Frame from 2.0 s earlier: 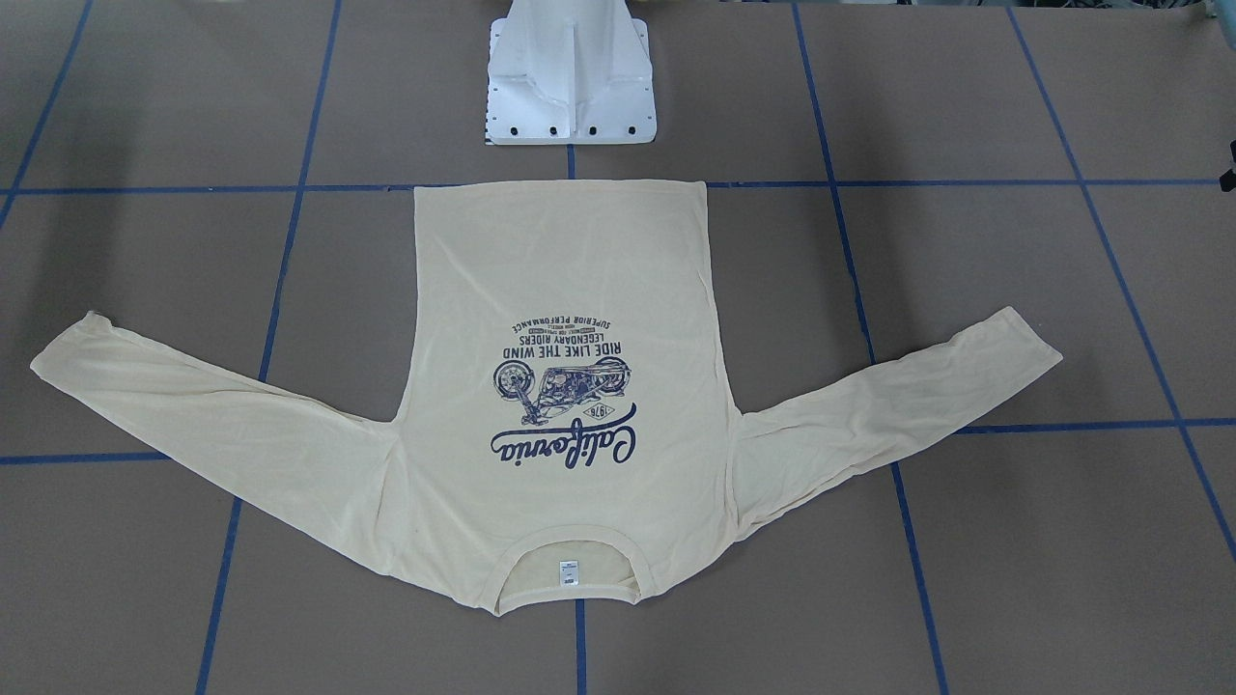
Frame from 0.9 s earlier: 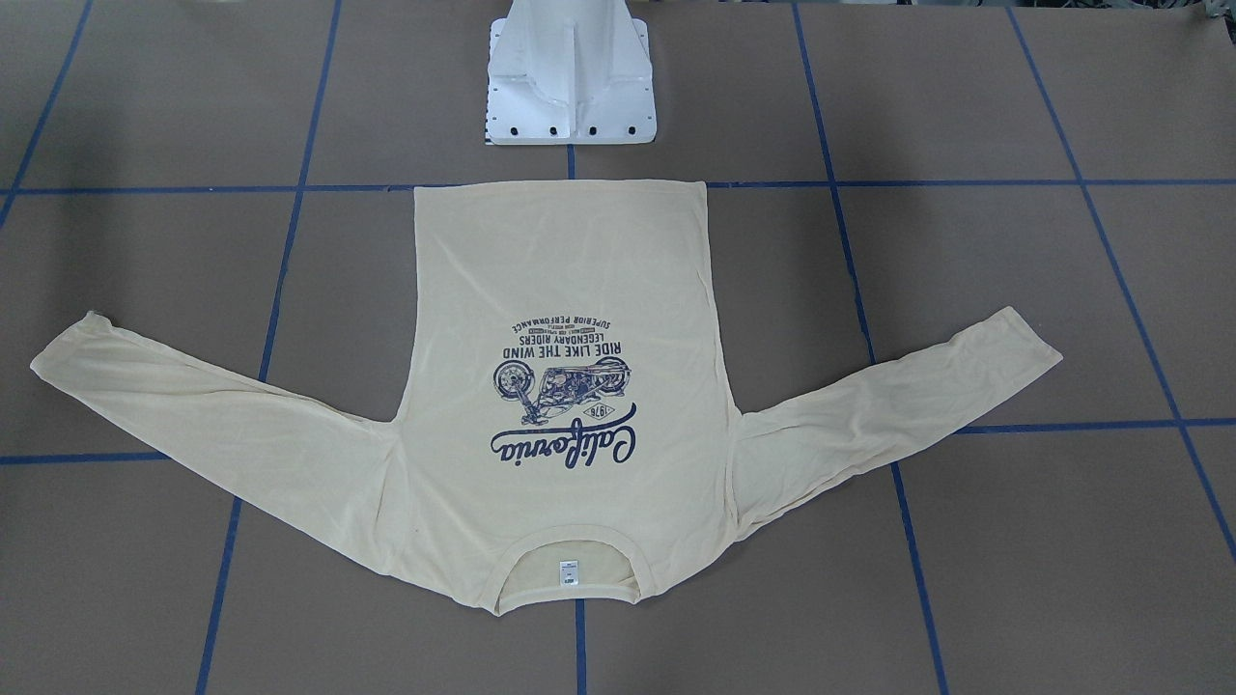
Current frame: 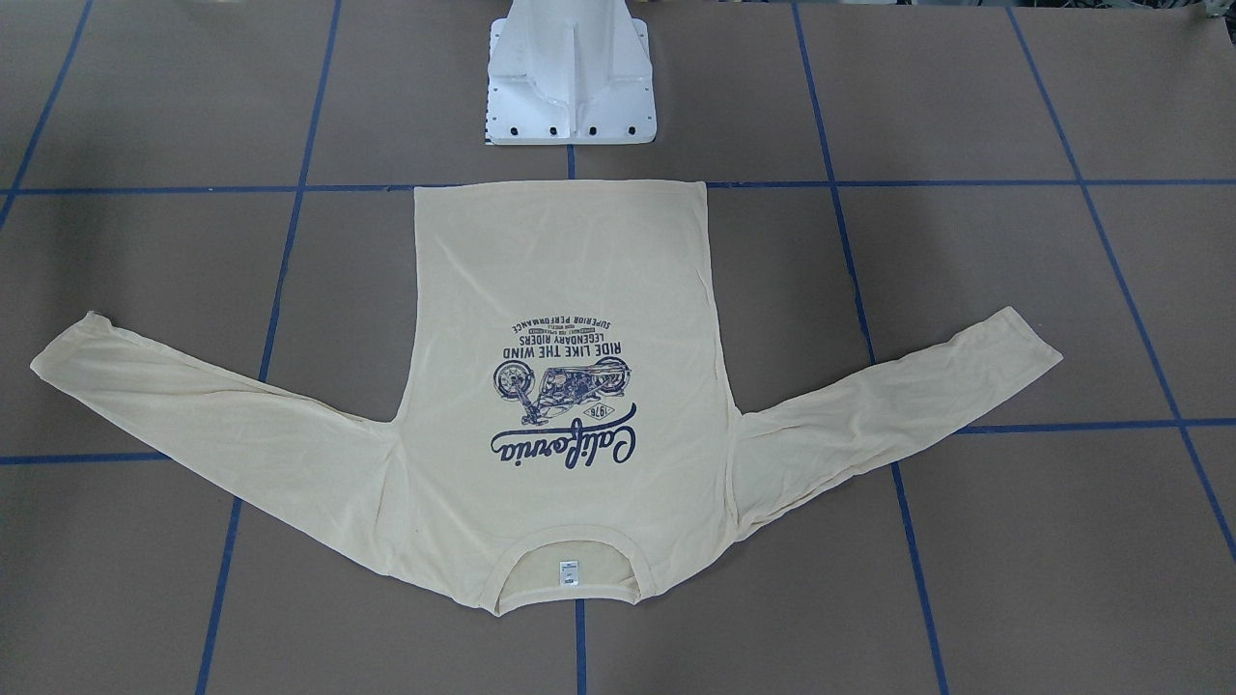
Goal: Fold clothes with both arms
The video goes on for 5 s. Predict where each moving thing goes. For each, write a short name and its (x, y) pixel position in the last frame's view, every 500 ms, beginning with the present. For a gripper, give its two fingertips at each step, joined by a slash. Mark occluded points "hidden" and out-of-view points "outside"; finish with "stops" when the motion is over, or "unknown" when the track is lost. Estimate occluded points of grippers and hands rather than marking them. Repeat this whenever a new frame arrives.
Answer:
robot's right gripper: outside (31, 329)/outside (55, 341)/outside (70, 349)/(14, 354) (66, 356)/(15, 359) (64, 358)/(17, 360) (66, 360)/(22, 362) (65, 360)/(28, 362) (49, 363)/(44, 363) (68, 357)/(67, 358) (129, 373)/(128, 374)

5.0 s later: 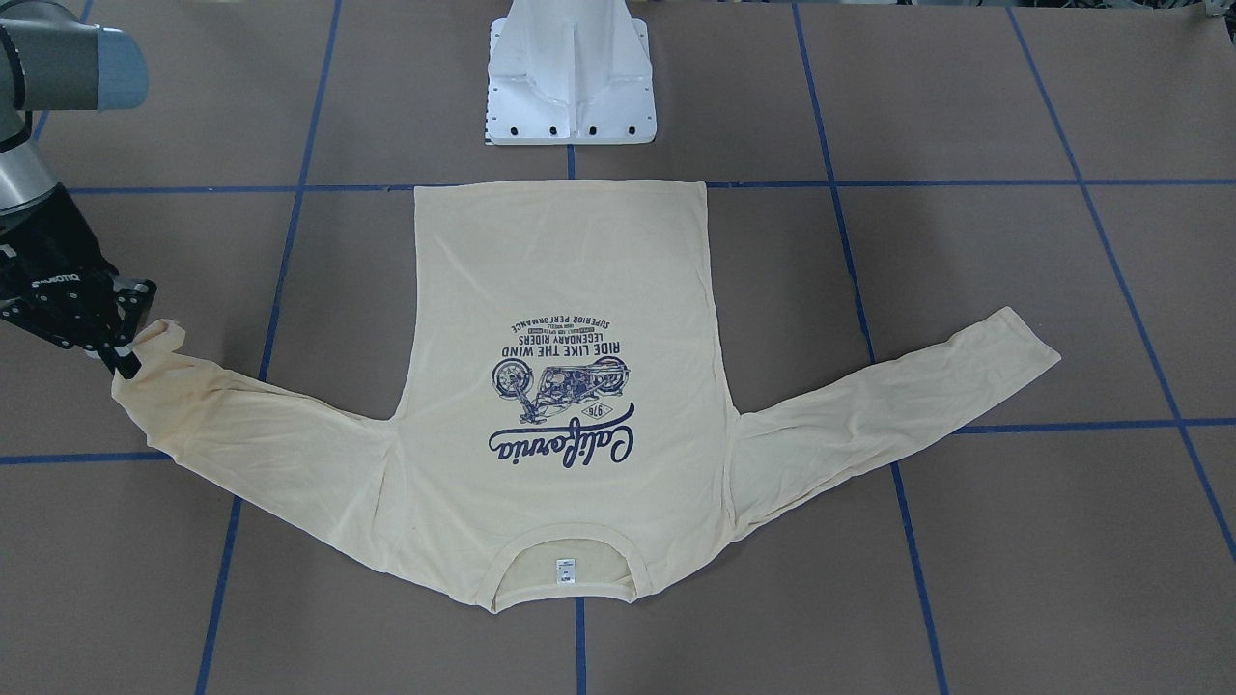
cream long-sleeve shirt: (564, 407) (580, 406) (596, 404) (601, 403) stops
robot's left gripper: outside outside outside outside outside outside/(1198, 316) (1181, 338)/(1095, 305) (1102, 322)/(1029, 298) (1084, 332)/(1019, 311) (1044, 331)/(992, 313) (1027, 328)/(985, 313)
robot's right gripper: (133, 374)/(131, 374) (322, 384)/(319, 384) (549, 406)/(546, 406) (711, 427)/(705, 425) (798, 418)/(726, 402) (766, 432)/(672, 412) (512, 419)/(415, 413) (233, 335)/(132, 346) (75, 291)/outside (55, 281)/outside (55, 281)/outside

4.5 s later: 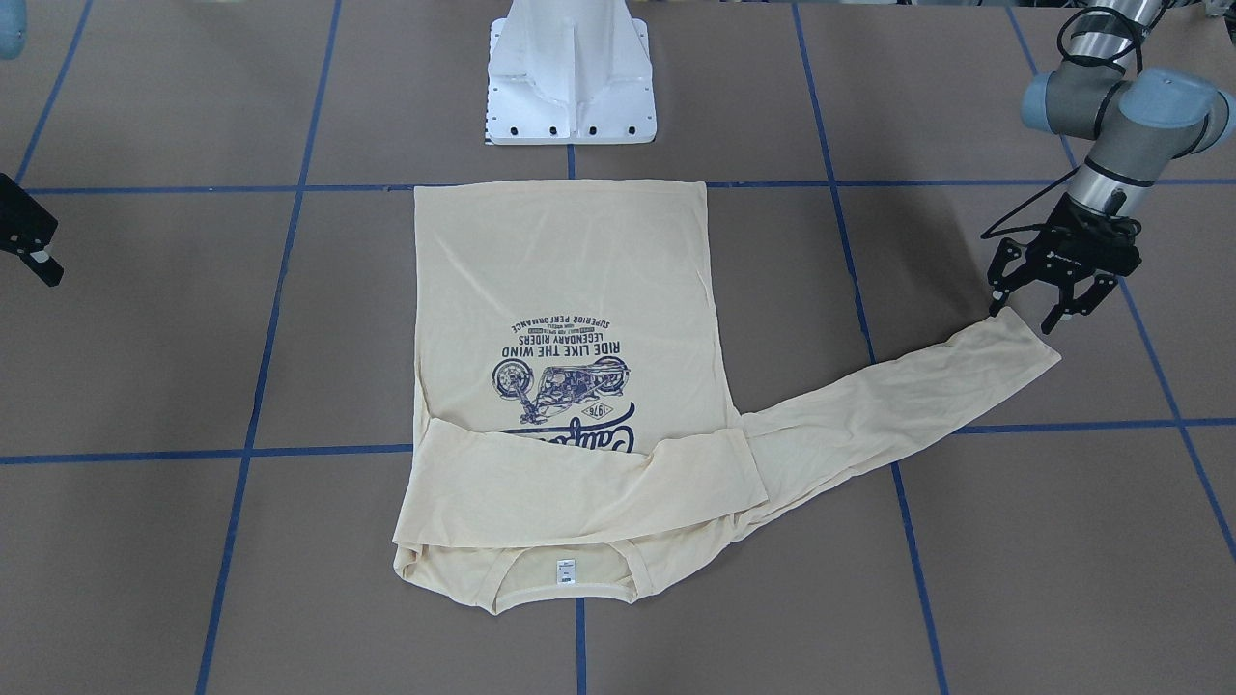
cream long-sleeve shirt: (606, 402) (606, 402) (606, 402) (606, 402) (606, 402) (606, 402) (600, 402) (593, 403) (579, 404) stops
robot's left gripper: (1046, 331)/(992, 313) (1028, 329)/(986, 314) (1021, 326)/(990, 315) (1019, 326)/(993, 316) (1017, 325)/(996, 317) (1003, 319)/(1002, 319) (995, 338)/(994, 337) (901, 375)/(899, 374) (733, 358)/(731, 357) (555, 380)/(554, 380) (436, 402)/(429, 401)

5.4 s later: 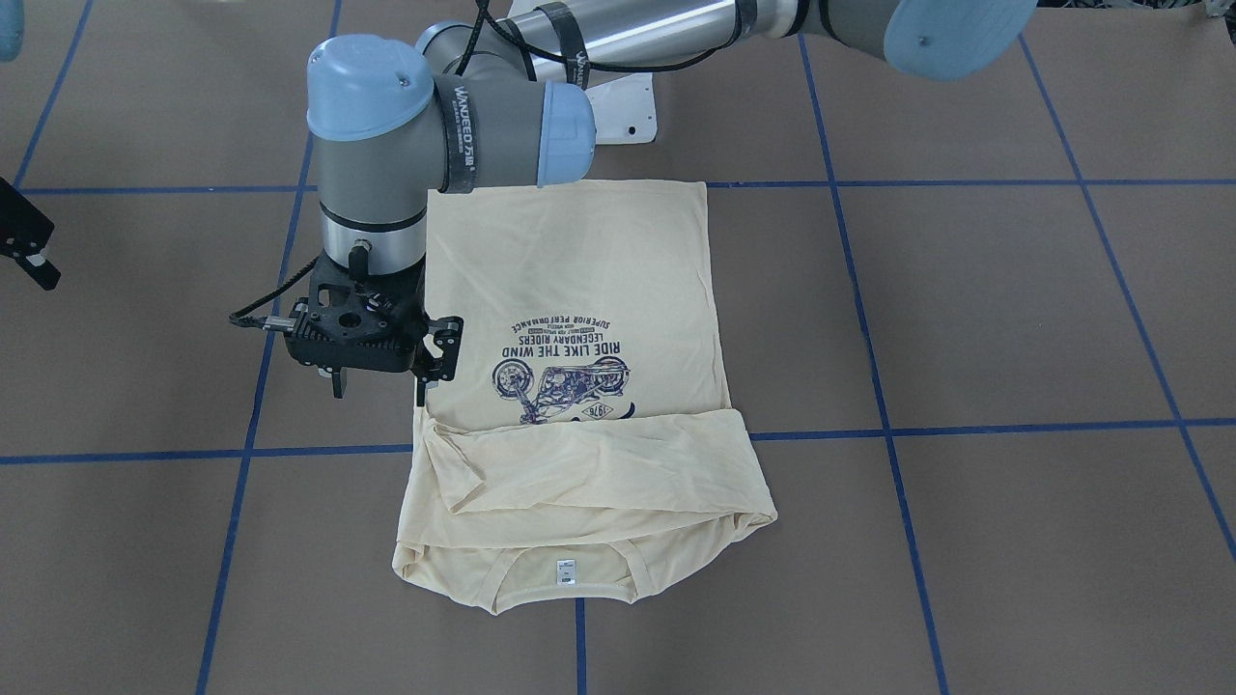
robot's left gripper: (420, 400)/(353, 391) (480, 388)/(400, 367) (612, 314)/(542, 282) (747, 249)/(680, 222) (746, 209)/(684, 197) (736, 188)/(681, 181) (717, 185)/(685, 182) (711, 188)/(692, 186) stops
robot's right gripper: (52, 284)/outside (61, 280)/outside (182, 249)/(96, 258) (325, 214)/(252, 216) (385, 188)/(320, 184) (398, 178)/(334, 176) stops

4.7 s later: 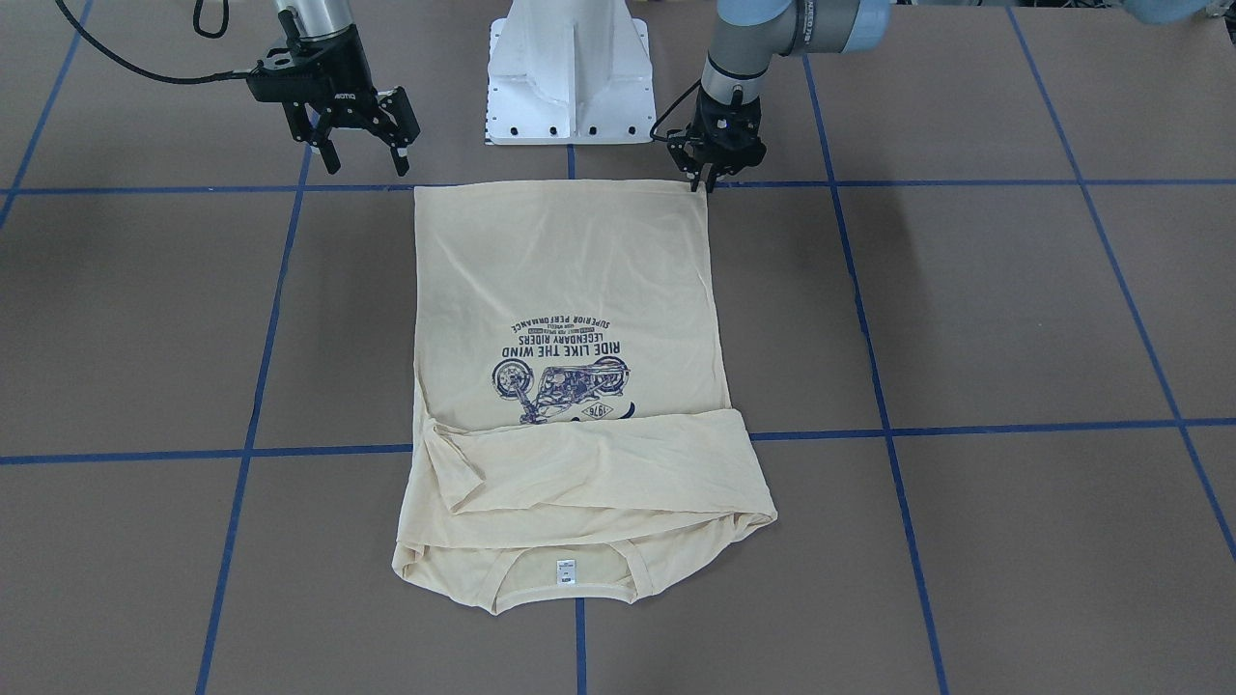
robot's right gripper: (402, 175)/(339, 173) (402, 175)/(339, 173) (418, 167)/(356, 166) (448, 188)/(402, 185) (434, 201)/(410, 199) (433, 201)/(408, 199) (430, 201)/(406, 199) (428, 200)/(406, 198) (428, 198)/(411, 196) (428, 197)/(412, 195) (424, 194)/(423, 194)

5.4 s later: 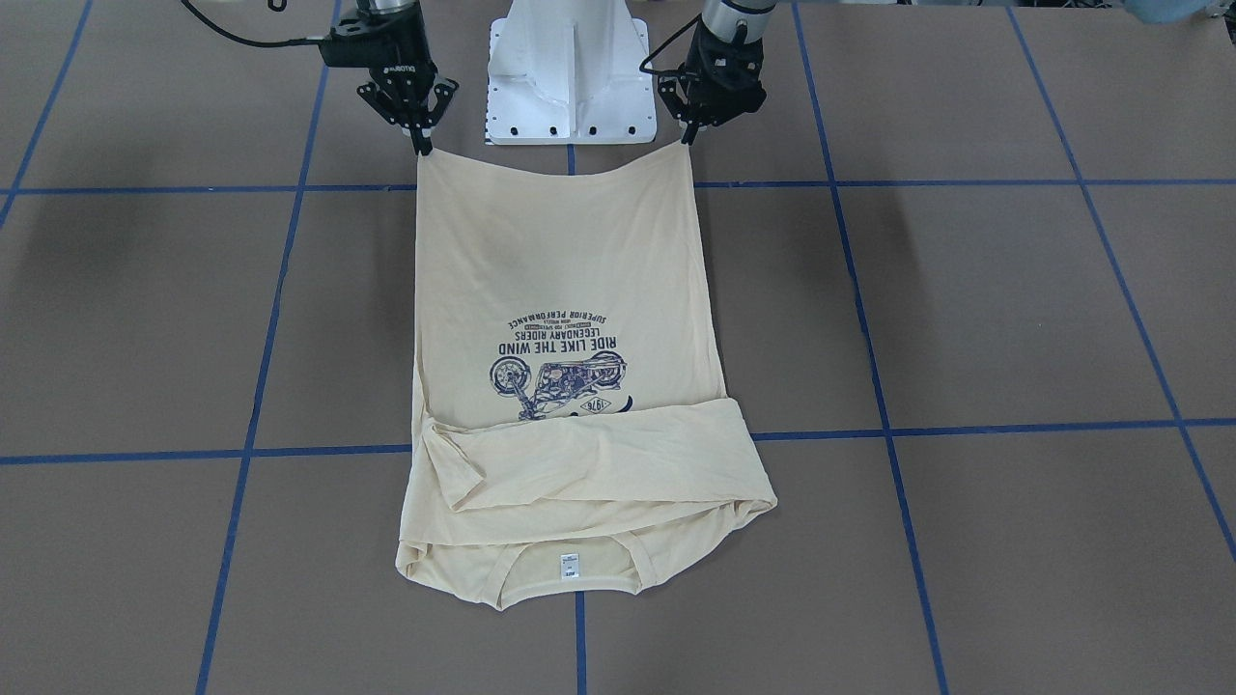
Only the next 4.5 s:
cream long-sleeve shirt: (570, 390) (567, 327) (565, 263) (566, 262) (569, 310) (571, 330) (572, 337) stops
robot's left gripper: (688, 141)/(687, 141) (714, 9)/(714, 8) (714, 4)/(714, 3) (702, 111)/(702, 111) (738, 192)/(738, 192) (736, 306)/(735, 306) (751, 366)/(750, 366) (764, 376)/(738, 372) (781, 314)/(715, 300) (729, 260)/(674, 248)
robot's right gripper: (425, 154)/(424, 153) (389, 16)/(388, 16) (383, 16)/(382, 16) (427, 126)/(426, 126) (404, 241)/(403, 241) (410, 355)/(409, 355) (414, 433)/(413, 433) (418, 450)/(377, 442) (387, 414)/(309, 408) (382, 407)/(304, 402)

